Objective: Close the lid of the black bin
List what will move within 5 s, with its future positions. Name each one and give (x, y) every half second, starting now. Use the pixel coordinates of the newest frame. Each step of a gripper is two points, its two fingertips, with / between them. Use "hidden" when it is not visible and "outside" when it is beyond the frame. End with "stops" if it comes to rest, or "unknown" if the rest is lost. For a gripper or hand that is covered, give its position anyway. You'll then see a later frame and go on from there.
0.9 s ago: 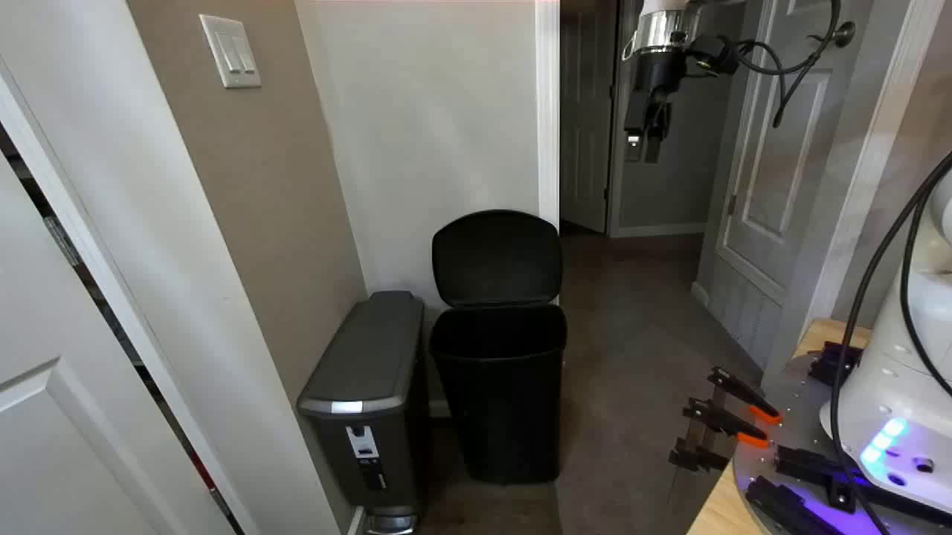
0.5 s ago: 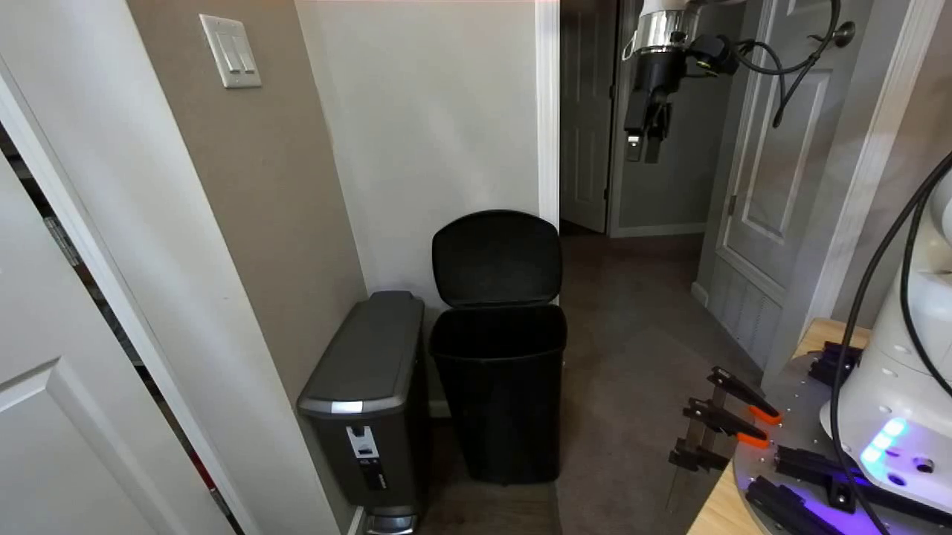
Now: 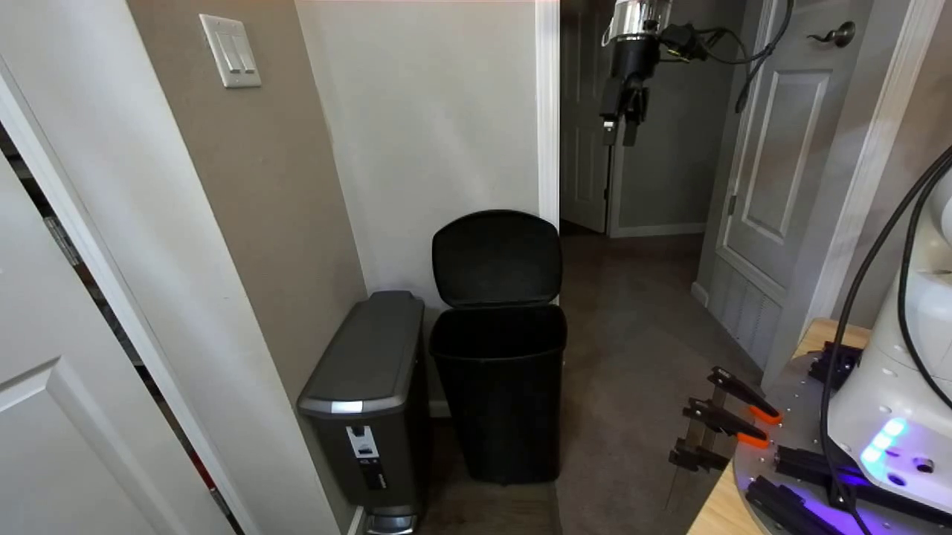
gripper: (630, 147)/(611, 147) (586, 131)/(563, 134) (561, 145)/(536, 149) (560, 143)/(536, 147) (558, 144)/(534, 150) (547, 146)/(526, 156) (539, 163)/(520, 175) (537, 166)/(518, 179) (537, 166)/(518, 179) (536, 174)/(519, 189) (537, 196)/(522, 212)

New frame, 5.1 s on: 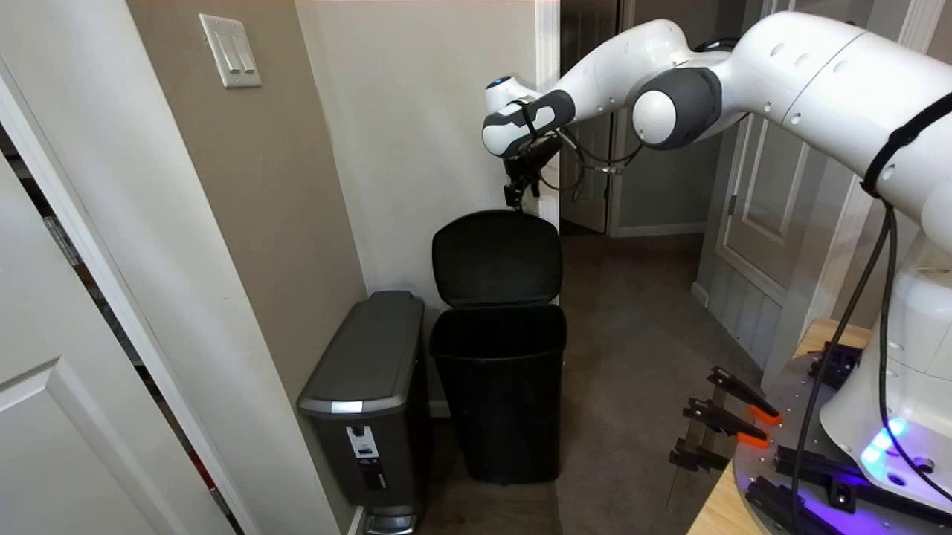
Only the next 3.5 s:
black bin lid: (497, 259) (497, 259) (497, 259) (497, 259) (497, 260) (495, 262) (496, 278) (498, 330)
gripper: (537, 197)/(522, 214) (537, 202)/(522, 219) (538, 202)/(523, 220) (528, 206)/(514, 224) (521, 216)/(507, 234) (505, 229)/(489, 242) (485, 239)/(467, 244) (471, 241)/(454, 241)

